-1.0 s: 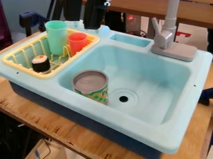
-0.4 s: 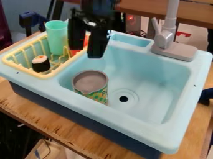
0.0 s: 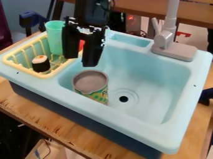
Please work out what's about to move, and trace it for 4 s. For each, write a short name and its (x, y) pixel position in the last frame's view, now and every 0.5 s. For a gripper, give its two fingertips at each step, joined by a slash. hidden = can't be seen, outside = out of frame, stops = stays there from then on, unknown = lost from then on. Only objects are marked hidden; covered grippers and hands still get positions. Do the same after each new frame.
green can with grey lid: (91, 91) (91, 91) (91, 91) (91, 91) (91, 91) (91, 91) (91, 91) (104, 95) (132, 104)
black robot gripper: (71, 57)/(90, 66) (66, 61)/(85, 70) (65, 64)/(84, 72) (69, 66)/(87, 74) (72, 70)/(89, 78) (74, 73)/(92, 81) (79, 74)/(96, 81) (92, 82)/(110, 89) (120, 90)/(141, 98)

